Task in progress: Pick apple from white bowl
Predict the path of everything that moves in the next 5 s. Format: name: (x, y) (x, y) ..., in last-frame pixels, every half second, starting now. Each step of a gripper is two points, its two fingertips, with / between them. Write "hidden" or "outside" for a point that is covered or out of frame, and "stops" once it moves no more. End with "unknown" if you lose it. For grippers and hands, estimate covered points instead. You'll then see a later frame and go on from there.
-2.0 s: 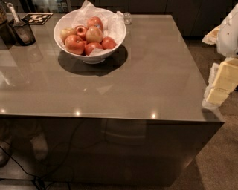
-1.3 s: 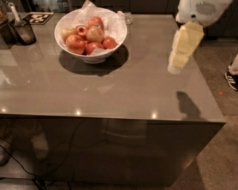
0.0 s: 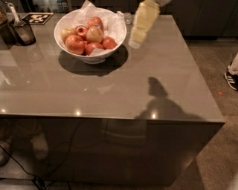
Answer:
robot gripper: (134, 46)/(141, 2) (125, 39)/(133, 1) (116, 33)/(125, 0) (103, 29)/(111, 0) (91, 27)/(100, 0) (88, 29)/(97, 1) (85, 32)/(94, 4) (82, 36)/(92, 8) (81, 40)/(91, 12) (81, 41)/(92, 14) (81, 42)/(92, 15)

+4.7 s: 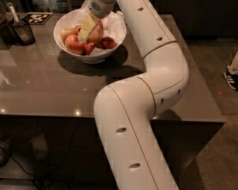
large red and yellow apple: (75, 45) (75, 45) (75, 45) (75, 45) (75, 45) (75, 45) (75, 45) (75, 45) (76, 45) (82, 47) (85, 48)
robot gripper: (81, 41)/(92, 14) (81, 42)/(93, 16) (81, 43)/(93, 17) (83, 42)/(94, 15) (83, 41)/(93, 14) (83, 42)/(93, 16) (86, 45)/(96, 18) (88, 46)/(97, 20) (89, 46)/(98, 22) (92, 43)/(98, 26) (94, 40)/(98, 28)

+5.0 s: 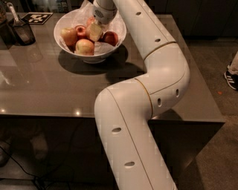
robot gripper: (94, 40)/(98, 28) (93, 40)/(97, 28) (89, 38)/(94, 27) (88, 24)/(91, 19) (88, 19)/(90, 16) (87, 21)/(90, 15) (84, 25)/(91, 10) (80, 29)/(91, 8) (80, 32)/(93, 9) (80, 36)/(93, 13) (80, 37)/(93, 14)

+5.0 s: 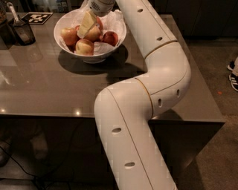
large red and yellow apple: (85, 48) (85, 48) (85, 48) (85, 48) (85, 48) (85, 48) (85, 48) (86, 48) (89, 47) stops
robot gripper: (80, 37)/(93, 14) (80, 38)/(94, 17) (80, 39)/(95, 19) (79, 38)/(95, 19) (77, 37)/(93, 17) (78, 37)/(93, 17) (80, 37)/(94, 20) (82, 37)/(96, 24) (85, 37)/(96, 28) stops

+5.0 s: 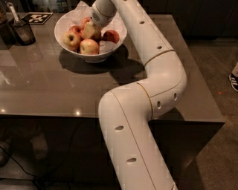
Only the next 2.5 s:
yellow-red apple: (93, 33) (92, 33) (90, 30) (89, 27) (87, 22) (86, 17)
robot gripper: (86, 38)/(97, 29) (85, 38)/(96, 28) (83, 36)/(94, 26) (81, 32)/(93, 22) (79, 27)/(91, 17) (78, 23)/(90, 12)

